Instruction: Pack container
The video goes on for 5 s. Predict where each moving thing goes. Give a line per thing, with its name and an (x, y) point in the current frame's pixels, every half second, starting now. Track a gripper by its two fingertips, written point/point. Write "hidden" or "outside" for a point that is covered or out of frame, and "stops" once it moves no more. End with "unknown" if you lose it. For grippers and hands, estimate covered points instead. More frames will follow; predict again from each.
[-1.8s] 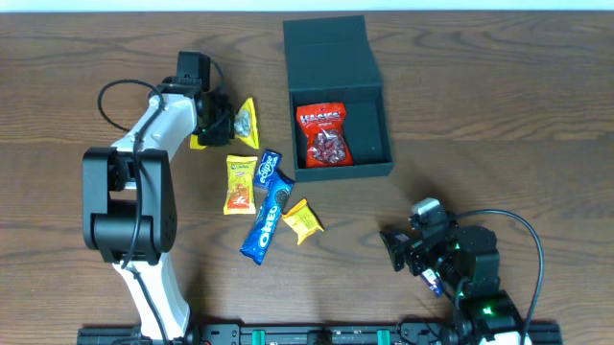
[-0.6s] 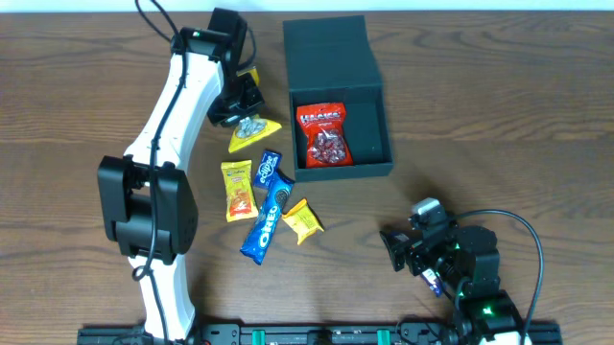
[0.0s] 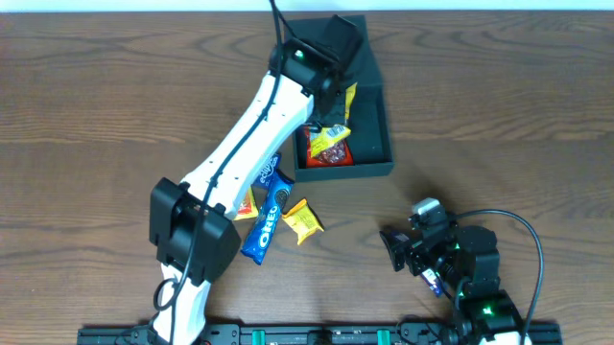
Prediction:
large yellow candy bag: (331, 120) (334, 123) hidden hidden hidden hidden hidden (339, 121) (343, 128) (359, 129) (362, 130)
robot's left gripper: (314, 114)/(323, 115) (341, 116)/(354, 118) (319, 114)/(353, 130) (315, 105)/(354, 128) (322, 109)/(360, 131) (314, 103)/(347, 125) (327, 108)/(336, 114) (335, 113)/(336, 113) (337, 107)/(338, 108) (357, 108)/(357, 108) (363, 125)/(364, 125)

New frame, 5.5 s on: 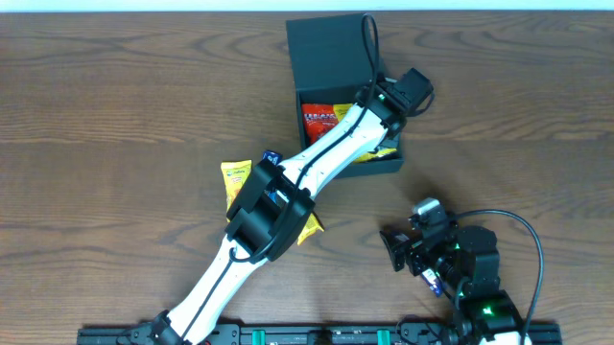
robot's left gripper: (360, 125)/(379, 131) (363, 118)/(372, 120) (374, 125)/(375, 125) (370, 126)/(371, 126) (380, 127)/(381, 127) (382, 129)/(383, 129) (346, 117)/(347, 117) (323, 123)/(324, 123) (283, 124)/(326, 148) (250, 150)/(294, 175) (214, 182)/(266, 191)

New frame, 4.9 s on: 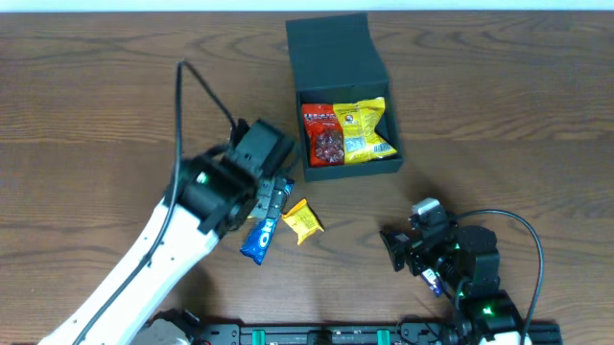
blue Oreo pack: (267, 218) (267, 218) (267, 218) (267, 218) (267, 218) (267, 218) (268, 218) (269, 218) (271, 214) (284, 193) (306, 149)
robot's left gripper: (215, 175)/(266, 190) (218, 203)/(266, 201) (246, 207)/(284, 231) (252, 208)/(288, 232) (258, 210)/(286, 229) (264, 211)/(284, 224) (268, 213)/(279, 221) (269, 215)/(277, 219) (270, 215)/(277, 218) (275, 203)/(282, 204) (299, 145)/(307, 146)

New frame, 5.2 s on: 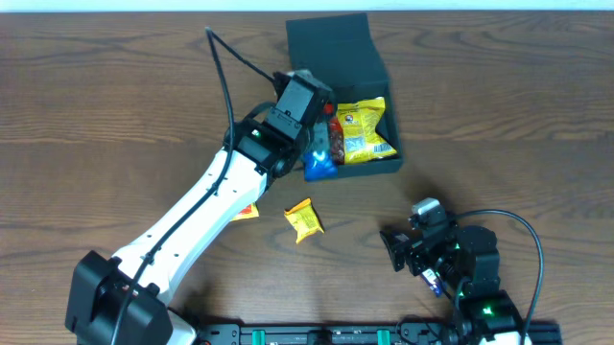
blue Oreo pack: (316, 132) (326, 118) (335, 103) (345, 88) (346, 95) (348, 94) (350, 92) (349, 93) (349, 94) hidden hidden
robot's left gripper: (310, 119)/(317, 119) (334, 95)/(338, 91) (354, 80)/(356, 74) (342, 86)/(343, 78) (344, 93)/(345, 84) (350, 91)/(352, 78) (353, 92)/(355, 78) (353, 103)/(359, 80) (384, 67)/(391, 54) (397, 82)/(398, 81) (407, 74)/(408, 74)

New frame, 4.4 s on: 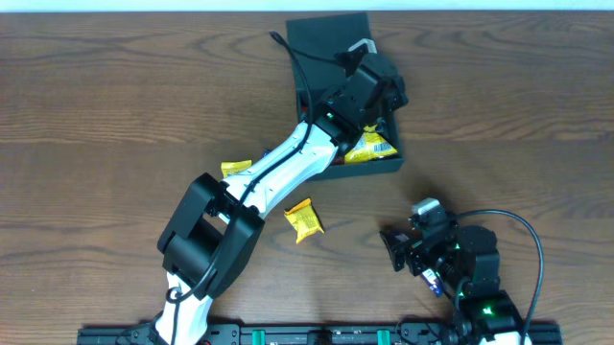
robot's left gripper: (396, 81)/(396, 80) (410, 69)/(410, 69) (398, 92)/(398, 92) (396, 84)/(397, 84) (382, 87)/(382, 87) (372, 93)/(373, 93) (336, 125)/(338, 127) (320, 96)/(342, 118) (324, 92)/(339, 122) (327, 89)/(340, 118) (324, 102)/(331, 116)

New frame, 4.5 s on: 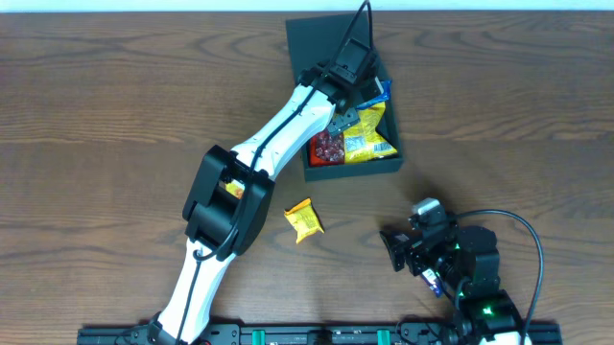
blue Oreo pack: (348, 97) (343, 97) (337, 97) (331, 97) (331, 97) (331, 97) (332, 97) (333, 99) (336, 103) stops
dark box with open lid: (342, 97) (338, 95) (334, 92) (329, 90) (329, 90) (329, 90) (331, 91) (333, 93) (337, 95) stops
robot's left gripper: (327, 89)/(340, 118) (324, 102)/(331, 116) (312, 97)/(318, 110) (302, 88)/(307, 107) (312, 72)/(325, 104) (371, 126)/(372, 127) (385, 140)/(386, 140) (382, 145)/(382, 145) (378, 156)/(378, 157) (360, 129)/(361, 130) (293, 106)/(329, 128)

